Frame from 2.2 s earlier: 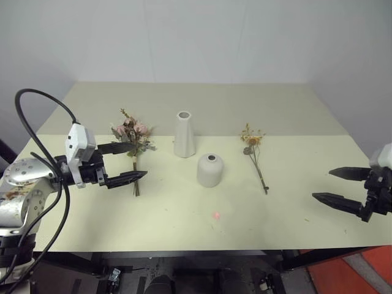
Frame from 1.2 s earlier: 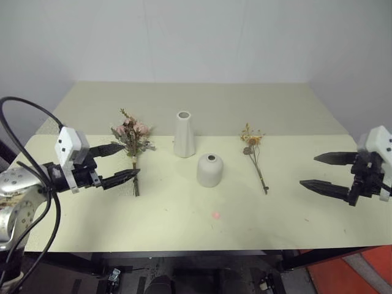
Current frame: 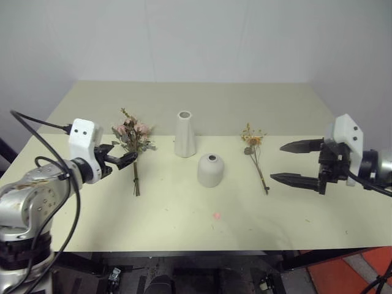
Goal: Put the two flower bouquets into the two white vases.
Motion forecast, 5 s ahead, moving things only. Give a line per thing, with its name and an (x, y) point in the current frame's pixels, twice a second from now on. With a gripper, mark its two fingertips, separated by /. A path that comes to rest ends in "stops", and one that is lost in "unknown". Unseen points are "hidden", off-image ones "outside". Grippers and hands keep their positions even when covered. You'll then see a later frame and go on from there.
pink rose bouquet: (134, 145) (134, 145) (134, 145) (133, 134) (121, 96) (113, 59) (118, 46) (128, 49) (137, 51) (139, 57) (130, 67)
yellow dried flower bouquet: (255, 153) (255, 153) (255, 153) (256, 153) (258, 153) (262, 154) stops
left gripper: (115, 146)/(137, 154) (122, 151)/(144, 156) (125, 153)/(146, 157) (132, 145)/(143, 148) (127, 116)/(132, 117) (132, 74)/(136, 74) (141, 58)/(145, 57) (151, 61)/(153, 60) (159, 65)/(161, 64) (159, 70)/(162, 69) (149, 78)/(152, 77)
right gripper: (279, 149)/(270, 176) (265, 149)/(257, 177) (257, 151)/(250, 180) (260, 153)/(252, 181) (265, 155)/(255, 183) (266, 162)/(253, 189) (271, 165)/(255, 191) (278, 167)/(260, 193) (283, 171)/(264, 197) (286, 175)/(267, 200) (287, 178)/(267, 203)

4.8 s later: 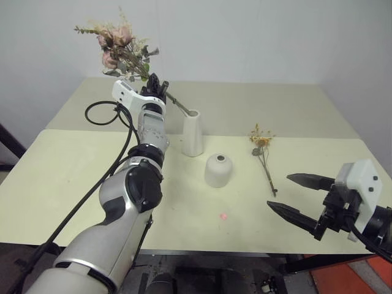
pink rose bouquet: (134, 62) (131, 68) (134, 69) (149, 57) (169, 43) (186, 42) (203, 48) (219, 51) (219, 51) (216, 50) (210, 49)
yellow dried flower bouquet: (263, 154) (263, 154) (263, 154) (263, 154) (263, 154) (263, 154) (263, 154) (263, 154) (263, 154) (259, 153) (254, 152)
left gripper: (152, 74)/(154, 73) (151, 78)/(153, 77) (153, 78)/(156, 77) (164, 73)/(167, 71) (177, 67)/(181, 66) (189, 67)/(197, 66) (192, 67)/(214, 67) (165, 67)/(186, 67) (126, 107)/(146, 120) (141, 135)/(157, 158) (143, 143)/(159, 166)
right gripper: (286, 176)/(267, 202) (288, 179)/(268, 204) (290, 182)/(269, 207) (293, 185)/(271, 209) (294, 186)/(271, 210) (293, 187)/(270, 211) (293, 183)/(271, 206) (290, 179)/(269, 202) (287, 154)/(267, 170) (269, 153)/(251, 164) (262, 159)/(253, 165)

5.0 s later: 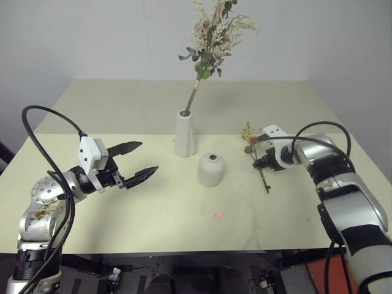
yellow dried flower bouquet: (254, 152) (258, 134) (254, 74) (245, 69) (232, 78) (230, 87) (231, 88) (228, 93) (219, 111) (216, 121) (210, 123)
left gripper: (143, 143)/(159, 166) (142, 142)/(157, 166) (140, 143)/(155, 167) (139, 143)/(154, 167) (136, 143)/(151, 167) (133, 142)/(149, 167) (133, 143)/(149, 167) (133, 143)/(149, 167) (133, 142)/(149, 166) (135, 141)/(151, 165) (129, 138)/(144, 164)
right gripper: (262, 159)/(253, 165) (264, 147)/(260, 149) (244, 103)/(240, 103) (228, 103)/(224, 103) (217, 111)/(214, 110) (218, 115)/(214, 114) (218, 115)/(214, 115) (215, 121)/(212, 120) (216, 126)/(205, 127) (240, 146)/(223, 154) (309, 160)/(293, 181)

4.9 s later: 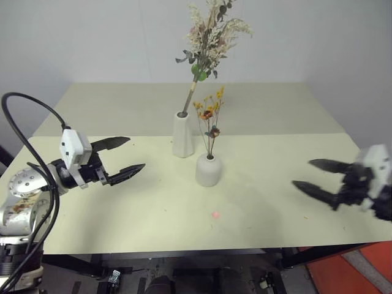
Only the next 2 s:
left gripper: (130, 138)/(146, 164) (123, 135)/(137, 161) (118, 140)/(129, 165) (113, 140)/(126, 166) (108, 141)/(123, 167)
right gripper: (308, 162)/(292, 181) (313, 156)/(299, 179) (297, 150)/(285, 177) (291, 151)/(281, 177) (285, 152)/(277, 176)

